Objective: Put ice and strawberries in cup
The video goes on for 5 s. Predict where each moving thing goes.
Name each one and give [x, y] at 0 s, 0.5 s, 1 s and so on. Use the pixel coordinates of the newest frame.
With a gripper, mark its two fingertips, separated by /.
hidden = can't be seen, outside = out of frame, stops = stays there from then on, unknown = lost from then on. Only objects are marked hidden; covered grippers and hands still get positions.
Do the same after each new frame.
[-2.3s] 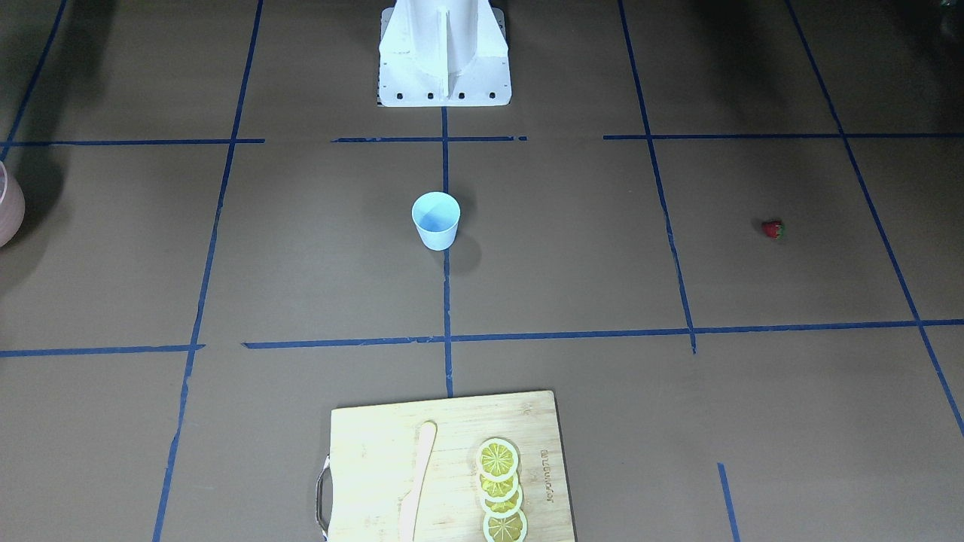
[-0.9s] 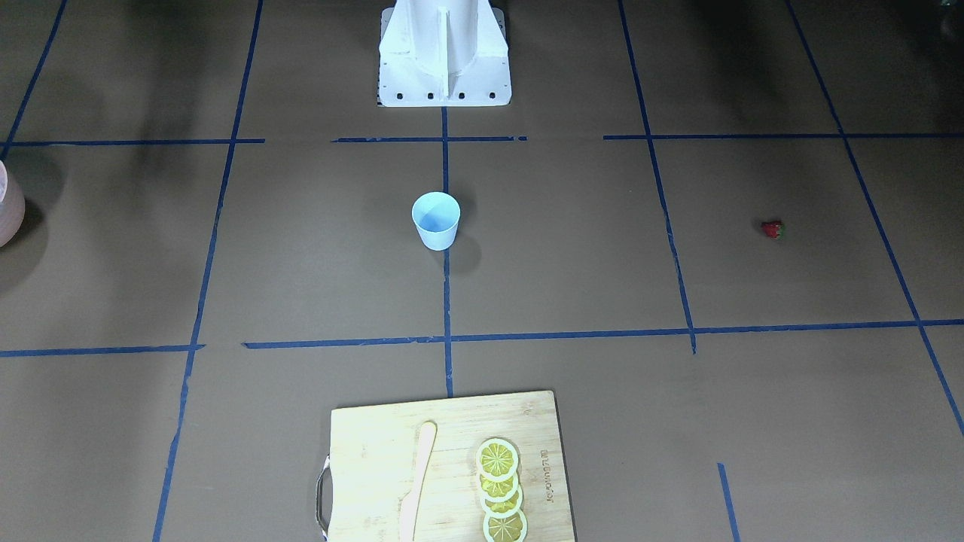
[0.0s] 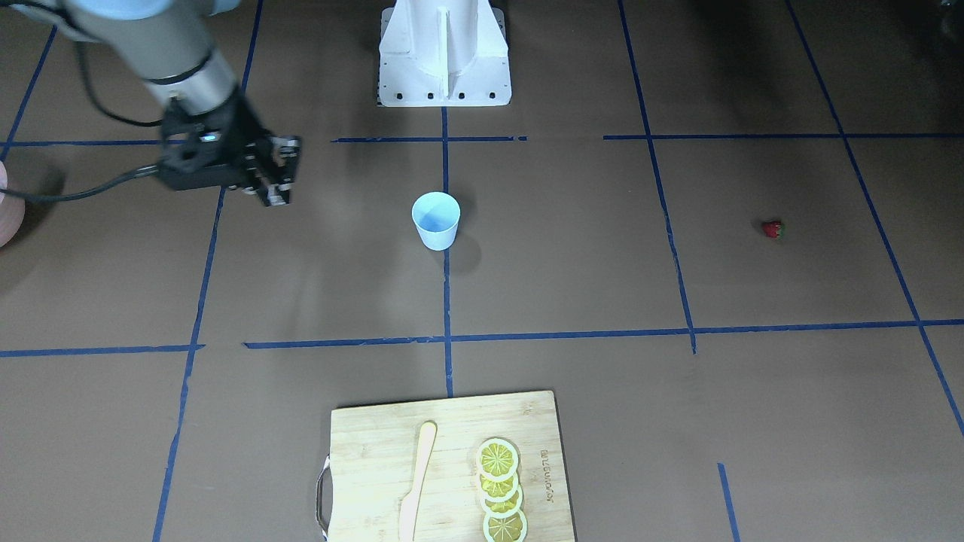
clear ice cube: [276, 196] [340, 198] [405, 200] [427, 210] [432, 223] [435, 230] stops
left gripper: [267, 203]/[286, 200] [331, 205]/[350, 203] [396, 206]/[414, 206] [409, 205]/[441, 205] [402, 204]/[453, 204] [361, 216]/[426, 213] [280, 244]/[352, 235] outside outside outside outside

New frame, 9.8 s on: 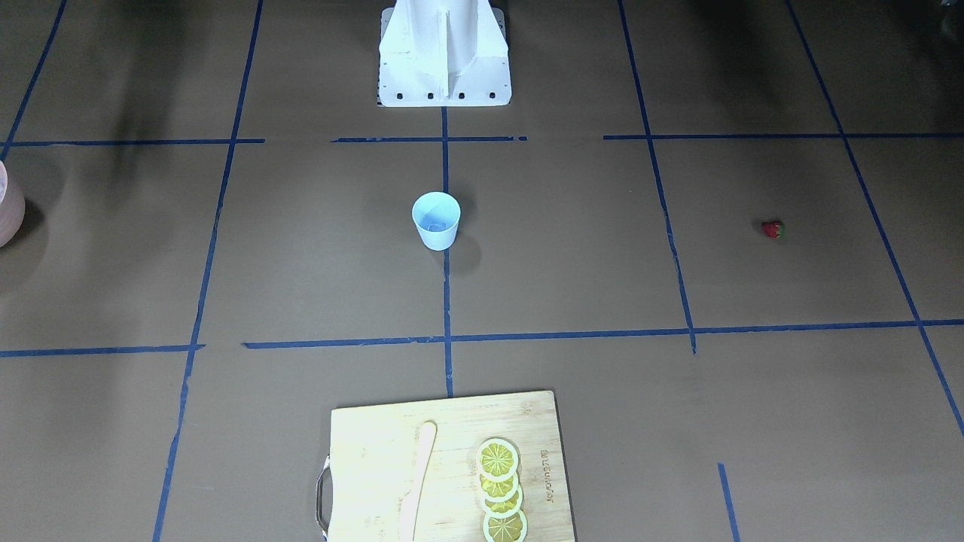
clear ice cube: hidden hidden hidden [413, 179] [425, 196] [439, 215] [443, 223] stops
left gripper: outside outside outside [404, 181]/[423, 181] [410, 189]/[434, 190] [417, 199]/[447, 200] [392, 209]/[435, 208] [345, 218]/[405, 214] [218, 228]/[292, 216] [120, 235]/[199, 215] outside

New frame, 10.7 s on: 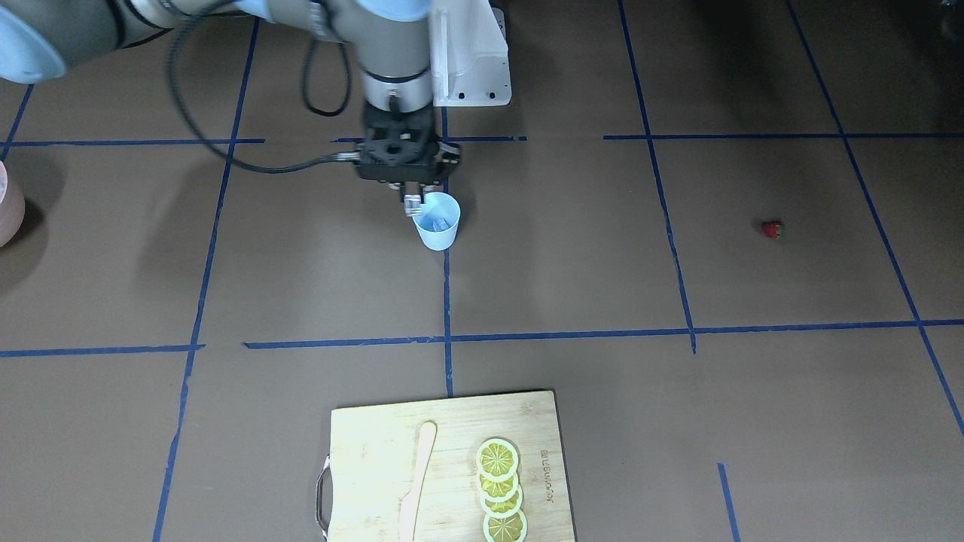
clear ice cube: [413, 203] [435, 197] [443, 201] [440, 212] [438, 220] stops
left gripper: [402, 202]/[422, 202] [425, 195]/[444, 196] [424, 193]/[454, 195] [403, 194]/[454, 196] [334, 209]/[404, 209] [153, 259]/[234, 248] outside outside outside outside outside

